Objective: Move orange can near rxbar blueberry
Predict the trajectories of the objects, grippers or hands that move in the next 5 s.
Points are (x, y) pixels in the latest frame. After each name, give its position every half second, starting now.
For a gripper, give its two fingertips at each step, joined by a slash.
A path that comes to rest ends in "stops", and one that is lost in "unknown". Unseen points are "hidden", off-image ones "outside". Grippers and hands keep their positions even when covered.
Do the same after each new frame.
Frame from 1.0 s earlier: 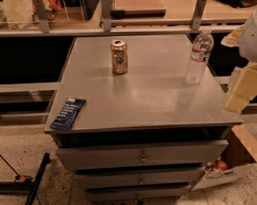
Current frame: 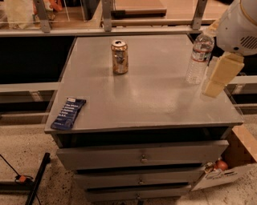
robot gripper with yellow fingers: (206, 97)/(203, 31) (195, 90)/(196, 27) (185, 83)/(188, 23) (176, 70)/(185, 14) (165, 61)/(177, 8) (149, 61)/(159, 16) (133, 61)/(141, 23) (124, 63)/(135, 28) (118, 62)/(127, 31) (115, 59)/(120, 37) (113, 57)/(117, 38)

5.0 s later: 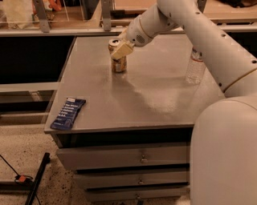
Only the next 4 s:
orange can: (118, 56) (115, 56) (110, 59) (103, 65) (96, 73) (90, 79) (89, 80) stops
robot gripper with yellow fingers: (113, 57)/(117, 38) (110, 58)/(114, 38) (106, 61)/(109, 40) (99, 67)/(101, 46) (93, 75)/(92, 54) (87, 81)/(85, 60) (86, 82)/(84, 61) (88, 86)/(83, 59) (96, 93)/(82, 52)

